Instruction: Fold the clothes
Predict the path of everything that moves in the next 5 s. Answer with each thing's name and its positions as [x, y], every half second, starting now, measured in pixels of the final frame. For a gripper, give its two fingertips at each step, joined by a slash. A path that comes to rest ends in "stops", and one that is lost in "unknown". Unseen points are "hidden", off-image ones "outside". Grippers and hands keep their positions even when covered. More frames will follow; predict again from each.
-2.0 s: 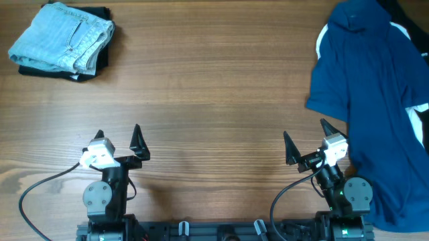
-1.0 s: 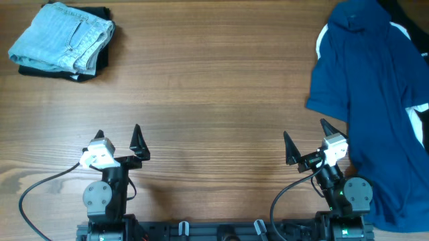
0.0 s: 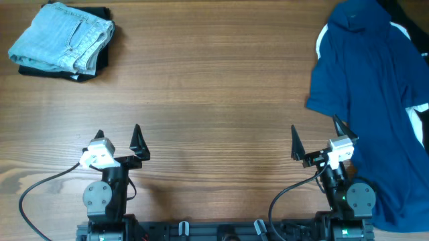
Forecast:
blue polo shirt: [377, 110] [377, 110] [377, 110] [378, 110] [379, 110] [367, 108] [327, 108] [286, 107] [259, 114] [244, 118] [245, 117]
robot's left gripper: [103, 131]/[136, 125] [96, 109]/[133, 104] [119, 81]/[149, 72] [128, 84]/[156, 75] [128, 84]/[156, 75] [126, 83]/[155, 75] [115, 85]/[144, 75] [82, 97]/[111, 82] [66, 102]/[92, 84] [124, 92]/[154, 89] [120, 88]/[151, 85]
robot's right gripper: [297, 122]/[334, 115] [312, 72]/[355, 66] [305, 46]/[339, 45] [310, 94]/[330, 100] [319, 100]/[320, 100] [259, 66]/[259, 66] [174, 54]/[174, 54] [154, 71]/[154, 71] [143, 72]/[173, 63] [255, 76]/[286, 82] [245, 60]/[270, 65]

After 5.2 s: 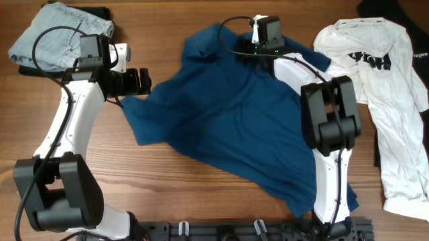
blue polo shirt: [245, 116] [240, 115] [240, 116] [233, 108] [223, 95] [223, 95] [223, 95] [223, 95] [223, 94] [223, 94] [210, 71]
robot's left gripper: [120, 86]/[150, 83] [120, 83]/[150, 81] [120, 83]/[150, 81] [120, 82]/[150, 79] [109, 101]/[138, 90] [126, 139]/[146, 126] [130, 114]/[130, 114] [126, 112]/[126, 111] [121, 112]/[121, 112] [121, 112]/[121, 112] [87, 67]/[87, 67]
robot's right gripper: [235, 46]/[257, 48] [265, 50]/[298, 53] [274, 80]/[291, 83] [233, 13]/[234, 13] [257, 36]/[292, 40] [282, 97]/[311, 107] [284, 98]/[309, 108] [298, 129]/[321, 142] [312, 134]/[323, 142] [308, 134]/[316, 141] [337, 71]/[337, 71]

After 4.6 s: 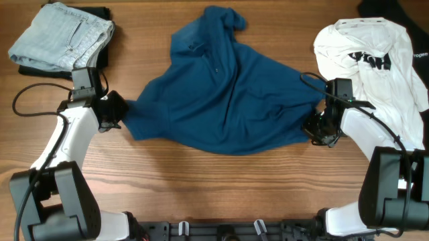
blue polo shirt: [223, 94] [206, 65] [193, 73] [192, 100] [200, 118] [221, 106] [218, 90] [218, 77] [218, 82] [218, 89] [218, 95]
robot's left gripper: [121, 112]/[121, 112] [78, 62]/[78, 62] outside outside outside [28, 22]/[29, 21] outside outside outside [133, 39]/[133, 39] [120, 62]/[120, 62]
robot's right gripper: [311, 135]/[312, 136] [352, 58]/[353, 58] outside outside outside [387, 32]/[387, 32] [333, 7]/[333, 8] outside outside [318, 33]/[319, 33] [322, 56]/[323, 56]

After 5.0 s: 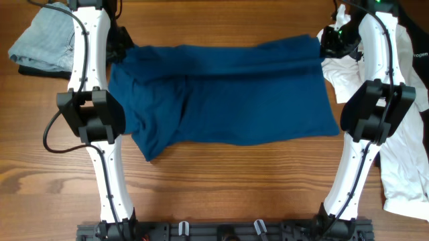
robot's left gripper: [120, 62]/[120, 62] [132, 78]/[139, 77] [107, 74]/[138, 65] [104, 60]/[143, 45] [128, 136]/[157, 118] [159, 179]/[181, 171] [146, 158]/[170, 150] [138, 148]/[145, 146] [131, 141]/[131, 141] [148, 91]/[148, 91] [124, 81]/[152, 70]
robot's right gripper: [322, 56]/[323, 56] [320, 60]/[322, 61] [318, 47]/[336, 53] [339, 47]/[359, 55] [316, 108]/[333, 117] [308, 111]/[325, 121] [308, 108]/[325, 119] [308, 107]/[325, 117] [308, 106]/[325, 116] [308, 104]/[325, 115] [308, 102]/[325, 112]

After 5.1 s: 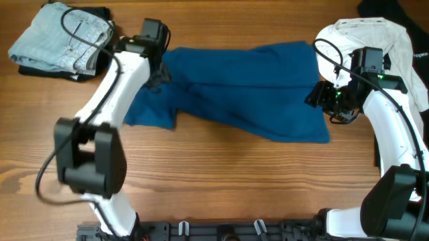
blue polo shirt: [221, 88] [218, 87] [222, 90] [223, 90] [220, 103] [218, 103] [216, 97] [210, 96] [204, 96] [202, 98] [227, 95]
robot's left gripper: [125, 86]/[155, 77] [146, 125]/[171, 119] [150, 120]/[151, 120] [151, 114]/[151, 114] [138, 145]/[138, 145] [131, 121]/[131, 121] [137, 95]/[138, 95] [118, 96]/[148, 85] [76, 103]/[105, 86] [66, 111]/[94, 92] [66, 112]/[94, 93]
robot's right gripper: [308, 102]/[326, 112] [309, 99]/[326, 110] [313, 112]/[331, 122] [311, 142]/[323, 150] [324, 130]/[324, 131] [339, 120]/[340, 120] [329, 98]/[330, 99] [310, 88]/[333, 102] [312, 96]/[329, 104] [319, 103]/[319, 104] [336, 74]/[337, 75]

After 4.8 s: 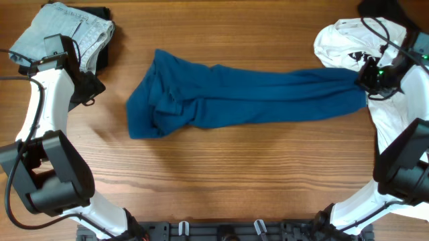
blue polo shirt: [236, 95] [216, 95] [205, 96] stops
robot's left gripper: [66, 112]/[94, 93] [67, 110]/[95, 91] [68, 110]/[96, 90] [68, 109]/[96, 90] [68, 109]/[96, 90] [68, 109]/[96, 90] [68, 109]/[96, 90] [72, 108]/[99, 88] [73, 108]/[100, 88] [74, 108]/[101, 88] [102, 98]/[129, 84]
robot's right gripper: [357, 83]/[358, 84] [275, 68]/[275, 68] [236, 78]/[254, 79] [262, 88]/[279, 90] [268, 83]/[285, 87] [274, 92]/[274, 92] [216, 104]/[242, 101] [239, 72]/[250, 70] [234, 69]/[234, 69] [230, 79]/[247, 77] [228, 82]/[247, 79]

